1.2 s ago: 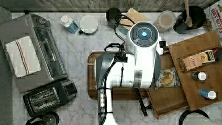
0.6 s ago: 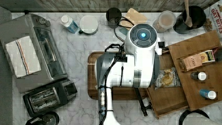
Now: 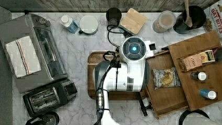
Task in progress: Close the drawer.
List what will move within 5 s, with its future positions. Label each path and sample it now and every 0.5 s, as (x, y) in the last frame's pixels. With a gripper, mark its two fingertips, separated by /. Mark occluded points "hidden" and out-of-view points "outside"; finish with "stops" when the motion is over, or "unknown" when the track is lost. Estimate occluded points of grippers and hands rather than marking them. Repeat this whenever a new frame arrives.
wooden drawer with black handle: (162, 84) (162, 84) (162, 84) (162, 84) (163, 83) (164, 83) (168, 81) (173, 80) (179, 77) (186, 75) (192, 73)
bag of potato chips: (167, 78) (167, 78) (167, 78) (167, 78) (167, 78) (169, 77) (173, 76) (177, 75) hidden hidden hidden
robot gripper: (126, 58)/(129, 58) (120, 67)/(123, 66) (121, 73)/(124, 71) (123, 79)/(125, 77) (128, 83)/(131, 81) (138, 85)/(141, 83) (144, 82)/(147, 81) (150, 80)/(152, 78) (158, 77)/(160, 75) (166, 73)/(168, 71) (168, 67)/(170, 66)

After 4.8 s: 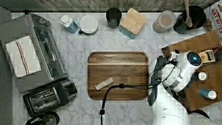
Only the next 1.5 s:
robot gripper: (171, 70)/(173, 68) (166, 65)/(168, 63) stops

